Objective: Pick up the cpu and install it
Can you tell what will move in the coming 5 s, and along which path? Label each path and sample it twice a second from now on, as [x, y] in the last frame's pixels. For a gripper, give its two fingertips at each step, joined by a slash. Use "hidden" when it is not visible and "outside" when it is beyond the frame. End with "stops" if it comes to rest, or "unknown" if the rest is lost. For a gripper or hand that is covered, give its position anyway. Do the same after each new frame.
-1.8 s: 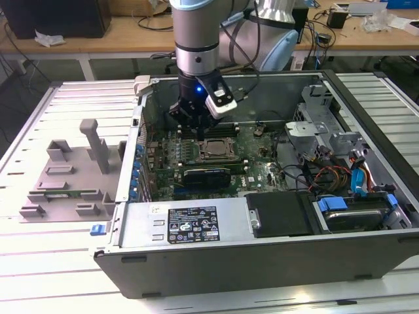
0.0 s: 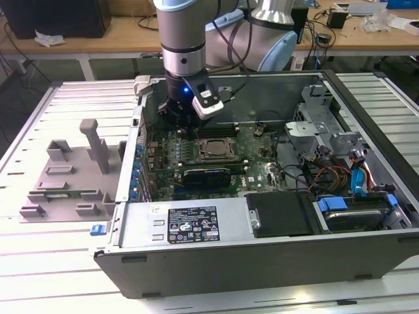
thin metal CPU socket lever: [196, 133] [196, 133] [196, 133] [196, 133] [196, 133] [197, 132] [198, 132] [209, 133] stops
gripper: [191, 139]/[191, 139] [190, 135]/[189, 135] [188, 132]/[188, 132] [188, 131]/[188, 131] [188, 128]/[188, 128] [188, 126]/[188, 126] [191, 126]/[191, 126] [200, 126]/[199, 126] [203, 126]/[203, 126] stops

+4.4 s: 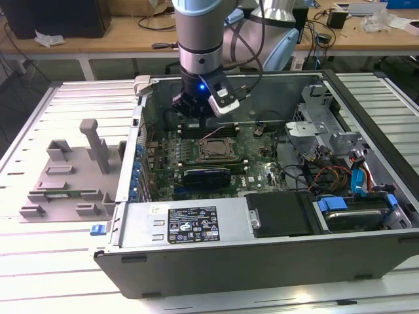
gripper: [203, 127]/[203, 127] [204, 128]/[204, 128] [207, 130]/[207, 130] [212, 131]/[212, 131] [212, 132]/[212, 132] [213, 133]/[213, 133] [213, 133]/[213, 133] [214, 135]/[214, 135] stops

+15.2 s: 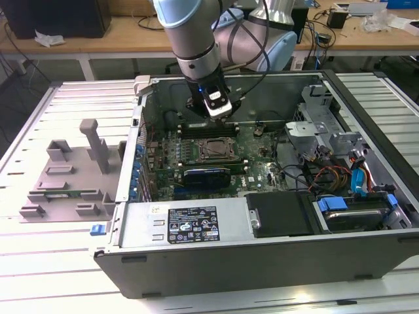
gripper: [222, 127]/[222, 127] [222, 127]/[222, 127] [219, 134]/[219, 134] [214, 142]/[214, 142] [216, 143]/[216, 143] [218, 145]/[218, 145] [218, 146]/[218, 146] [219, 142]/[218, 142] [219, 138]/[219, 138] stops

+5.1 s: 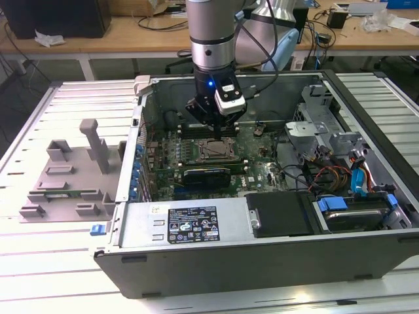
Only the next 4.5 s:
gripper: [219, 138]/[219, 138] [219, 138]/[219, 138] [219, 138]/[219, 138] [219, 141]/[219, 141] [220, 144]/[219, 144] [220, 146]/[219, 146] [220, 148]/[219, 148] [218, 150]/[218, 150] [214, 152]/[213, 152] [210, 155]/[210, 155]

